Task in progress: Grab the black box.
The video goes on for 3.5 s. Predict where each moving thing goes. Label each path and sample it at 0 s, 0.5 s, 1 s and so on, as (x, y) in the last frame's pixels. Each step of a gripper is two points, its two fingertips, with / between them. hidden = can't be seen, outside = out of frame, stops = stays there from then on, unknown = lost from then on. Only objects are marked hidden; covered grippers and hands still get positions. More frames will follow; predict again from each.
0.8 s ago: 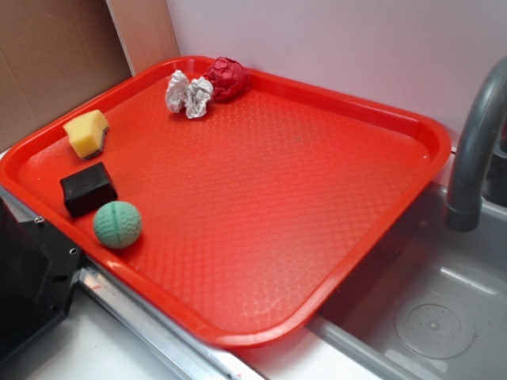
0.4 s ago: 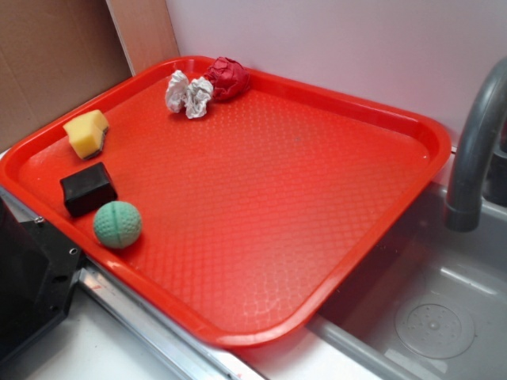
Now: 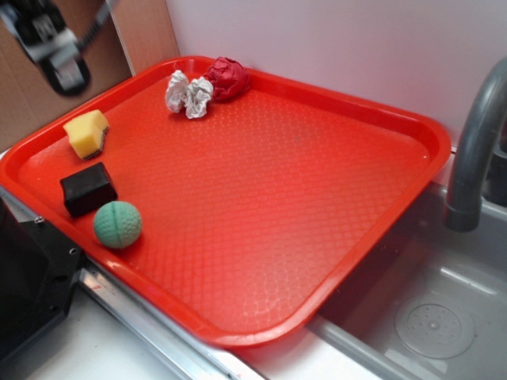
black box: (88, 190) (88, 190) (88, 190) (89, 189) (90, 170) (122, 65) hidden hidden
robot's right gripper: (59, 73)/(83, 93) (69, 140)/(89, 170) (69, 156)/(87, 189) (91, 183)/(105, 215) (90, 181)/(105, 212) (121, 66)/(150, 93) outside outside

